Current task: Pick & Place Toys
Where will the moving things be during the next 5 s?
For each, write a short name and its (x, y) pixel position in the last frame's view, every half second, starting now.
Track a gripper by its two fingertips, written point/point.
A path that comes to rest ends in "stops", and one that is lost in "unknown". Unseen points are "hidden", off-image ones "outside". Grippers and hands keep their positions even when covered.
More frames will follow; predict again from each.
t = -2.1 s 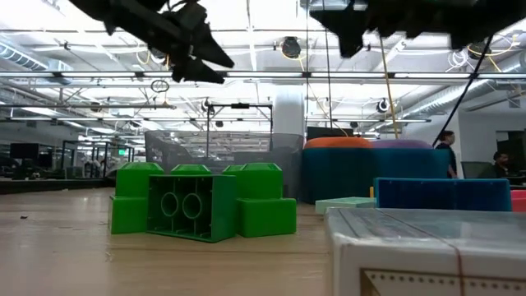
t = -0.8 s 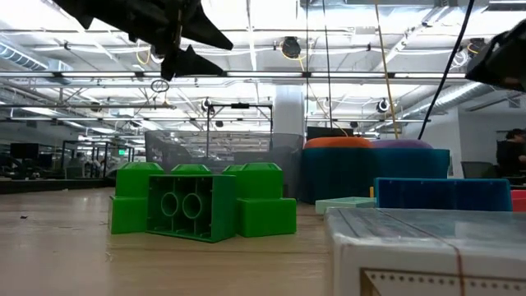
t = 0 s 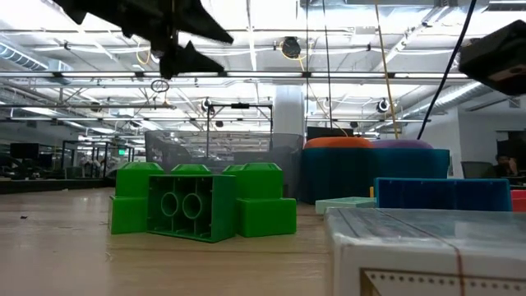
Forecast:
small blue toy block: hidden hidden hidden hidden (339, 20) (325, 20) (304, 20) (270, 90) hidden hidden hidden
robot's left gripper: (225, 68)/(233, 40) (229, 70)/(238, 42) (236, 62)/(245, 32) (270, 72)/(279, 41) (336, 63)/(347, 34) (340, 46)/(345, 32) (315, 34)/(318, 25) (270, 95)/(276, 93) (250, 144)/(264, 139) (247, 114)/(264, 99) (246, 100)/(262, 82)
robot's right gripper: outside outside outside (349, 41)/(346, 45) (333, 45)/(331, 50) (332, 37)/(330, 41) (335, 41)/(331, 53) (345, 30)/(339, 48) (345, 33)/(339, 51) (350, 29)/(342, 49) (487, 104)/(423, 123)

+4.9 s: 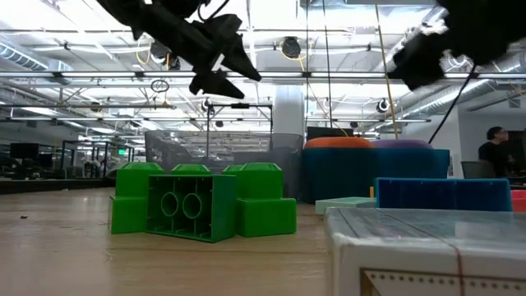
red toy block: (518, 201) (512, 199) (491, 188) (476, 174) (389, 95) (337, 74) (325, 84) (309, 75) (257, 83) hidden hidden
yellow toy block: (399, 197) (396, 197) (388, 197) stops
robot's left gripper: (245, 97)/(260, 80) (252, 91)/(268, 68) (257, 79)/(272, 50) (258, 78)/(273, 49) (275, 67)/(289, 33) (316, 80)/(328, 48) (327, 83)/(338, 62) (313, 64)/(317, 54) (257, 97)/(263, 95) (252, 150)/(261, 148) (243, 125)/(264, 118)
robot's right gripper: (423, 62)/(385, 87) outside/(462, 199) (503, 233)/(448, 215) (505, 224)/(462, 214) (368, 58)/(359, 56) (317, 83)/(317, 81) (309, 89)/(308, 85) (312, 71)/(313, 71) (335, 34)/(333, 42) (336, 39)/(334, 46) (337, 41)/(335, 49)

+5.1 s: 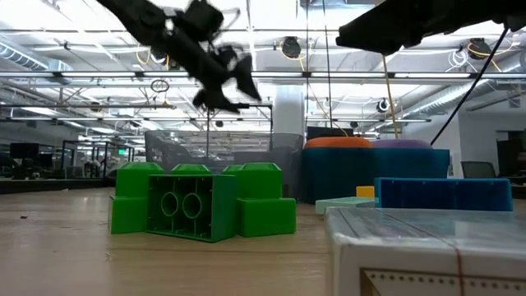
yellow toy block: (386, 197) (386, 197) (386, 197) (386, 197) (386, 197) (386, 197) (389, 168) (358, 51) (347, 25) (347, 25) (333, 39)
robot's left gripper: (242, 112)/(262, 100) (248, 46)/(259, 21) (215, 41)/(216, 7) (193, 63)/(190, 25) (193, 66)/(192, 29) (193, 67)/(193, 29) (193, 67)/(193, 29) (201, 92)/(208, 49) (288, 56)/outside (335, 42)/outside (336, 38)/(342, 23)
robot's right gripper: (337, 40)/(335, 49) outside outside (346, 92)/(335, 100) (414, 185)/(402, 179) (413, 227)/(402, 217) (411, 196)/(402, 194) (365, 85)/(360, 81) (352, 60)/(349, 53) stops

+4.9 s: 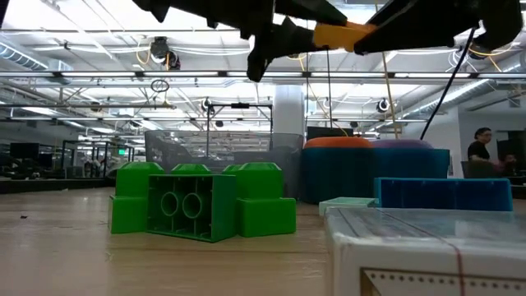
yellow toy block: (344, 37) (286, 49) (261, 92) hidden hidden hidden hidden hidden hidden hidden hidden
large blue toy block: (443, 199) (443, 199) (443, 199) (443, 199) (443, 199) (443, 199) (436, 199) (416, 194) (444, 174) (425, 183) (406, 192)
mint green toy block: (348, 209) (348, 209) (348, 209) (348, 209) (348, 209) (348, 209) (346, 209) (335, 209) (330, 209) (325, 209) (319, 208)
robot's left gripper: (336, 40)/(344, 18) (281, 27)/(287, 19) (255, 103)/(262, 102) (248, 153)/(257, 150) (250, 127)/(268, 116) (240, 77)/(254, 58) (237, 73)/(250, 45) (237, 73)/(250, 46) (238, 72)/(250, 45) (255, 66)/(265, 35) (254, 67)/(266, 36)
robot's right gripper: (351, 60)/(349, 52) (364, 25)/(359, 30) (381, 52)/(376, 55) (382, 74)/(379, 78) (383, 67)/(378, 75) (431, 24)/(382, 58) (425, 200)/(376, 180) (404, 239)/(381, 216) (414, 179)/(401, 175) (393, 44)/(392, 45) (423, 27)/(346, 60)

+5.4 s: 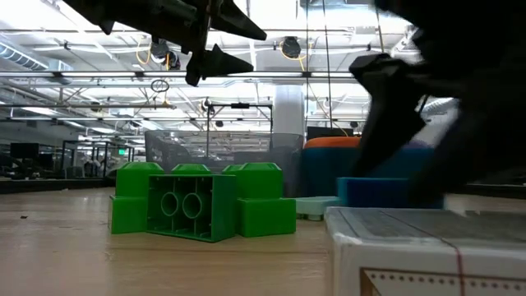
large blue toy block: (390, 199) (379, 198) (390, 198) (390, 194) (410, 138) (399, 45) (386, 8) (385, 11) (366, 19) (339, 30) (312, 42)
robot's left gripper: (254, 68)/(265, 37) (254, 68)/(265, 37) (254, 68)/(265, 37) (254, 68)/(265, 37) (254, 68)/(265, 37) (265, 20)/outside (323, 12)/outside (377, 17)/outside (385, 10)/outside outside outside
robot's right gripper: (396, 225)/(355, 195) (361, 206)/(354, 199) (381, 203)/(366, 190) (392, 226)/(366, 198) (386, 221)/(380, 216) (366, 41)/(366, 42) (366, 19)/(366, 19) (366, 18)/(365, 19) (355, 32)/(354, 33) (384, 2)/(366, 26) outside

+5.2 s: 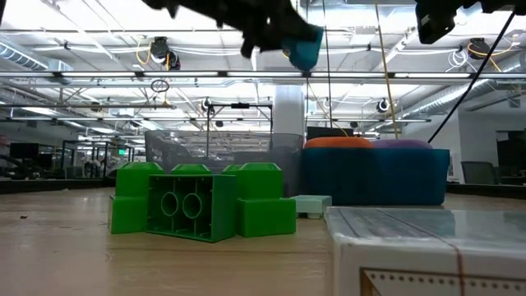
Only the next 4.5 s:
large blue toy block: (302, 46) (282, 95) (263, 145) (255, 162) stops
white playing card box: (436, 255) (436, 255) (436, 255) (436, 255) (436, 255) (436, 255) (437, 255) (440, 256) (457, 230) (461, 224)
robot's left gripper: (309, 43)/(316, 34) (279, 97)/(285, 92) (266, 137)/(272, 134) (265, 142)/(277, 136) (249, 88)/(258, 69) (193, 64)/(195, 37) (184, 63)/(184, 33) stops
robot's right gripper: outside outside outside/(382, 10) outside/(382, 13) outside/(384, 12) outside outside/(345, 15) outside outside/(513, 227) outside/(421, 126)

